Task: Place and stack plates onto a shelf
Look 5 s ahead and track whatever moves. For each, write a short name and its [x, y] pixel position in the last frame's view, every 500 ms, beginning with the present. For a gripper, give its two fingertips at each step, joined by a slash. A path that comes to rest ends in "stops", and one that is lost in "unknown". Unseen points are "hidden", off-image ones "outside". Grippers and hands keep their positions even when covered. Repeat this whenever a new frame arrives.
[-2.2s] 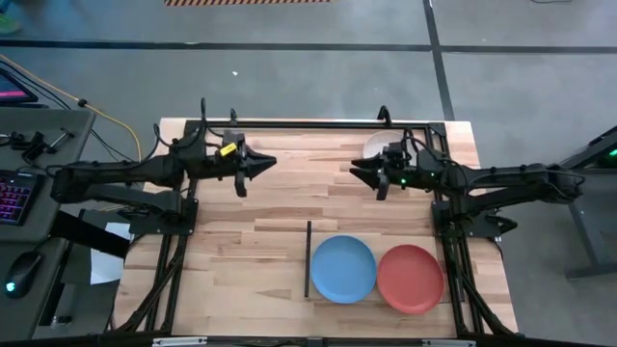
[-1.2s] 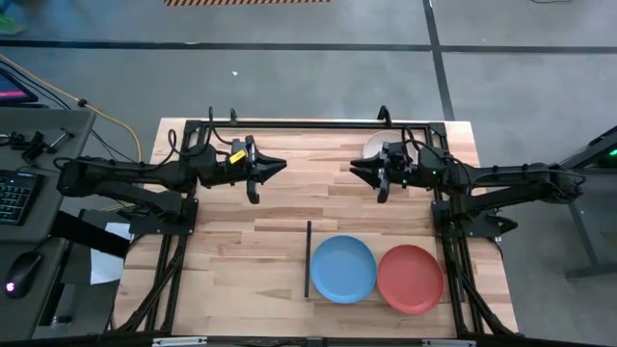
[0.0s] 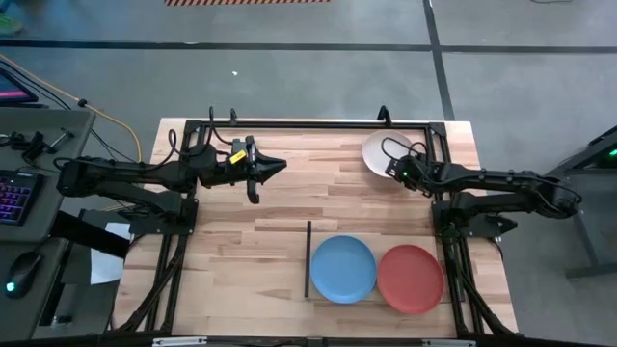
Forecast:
white plate: [389, 153] [389, 153] [389, 153] [381, 153] [369, 129] [362, 159] [364, 227] [352, 262] [344, 271] stops
robot's left gripper: [286, 162]/[287, 164] [286, 163]/[287, 164] [286, 163]/[287, 164] [285, 160]/[285, 162] [274, 154]/[274, 155] stops
robot's right gripper: [397, 175]/[401, 178] [405, 169]/[409, 173] [405, 170]/[409, 173] [406, 162]/[406, 162] [397, 130]/[397, 130] [385, 147]/[385, 147] [379, 199]/[379, 199] [365, 232]/[365, 232] [354, 241]/[354, 241] [354, 244]/[355, 242] [380, 239]/[383, 228]

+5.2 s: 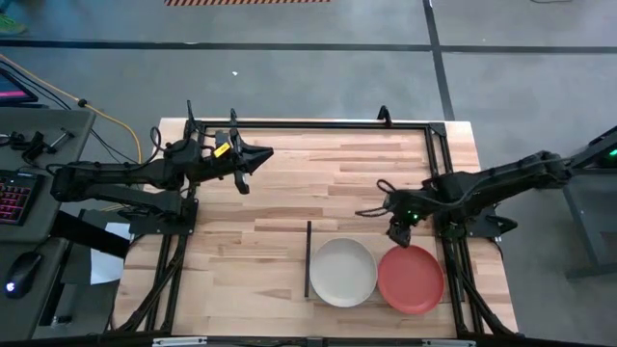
robot's left gripper: [273, 149]/[273, 151] [273, 148]/[273, 149] [275, 156]/[275, 157] [276, 163]/[276, 163] [278, 164]/[278, 164] [273, 162]/[273, 162] [249, 167]/[249, 167] [241, 172]/[241, 172] [241, 180]/[241, 180] [243, 192]/[243, 192] [244, 190]/[244, 190]
robot's right gripper: [388, 234]/[391, 224] [348, 197]/[351, 189] [350, 181]/[352, 171] [365, 177]/[365, 176] [366, 175]/[366, 175] [366, 175]/[366, 175] [366, 177]/[366, 177] [366, 177]/[366, 177] [366, 178]/[366, 178] [366, 178]/[366, 178] [369, 183]/[369, 183]

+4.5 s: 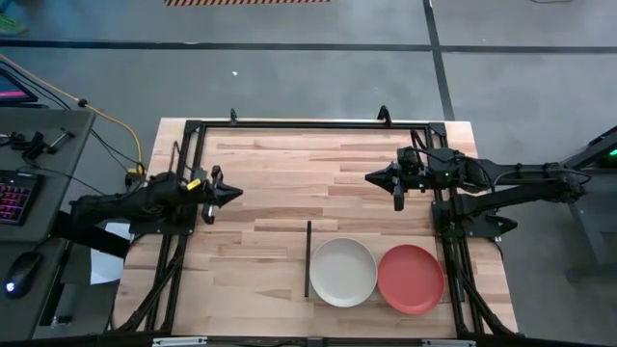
robot's right gripper: [366, 178]/[366, 178] [369, 183]/[369, 183] [382, 191]/[382, 191] [393, 193]/[393, 193] [390, 198]/[390, 198] [388, 203]/[388, 203] stops

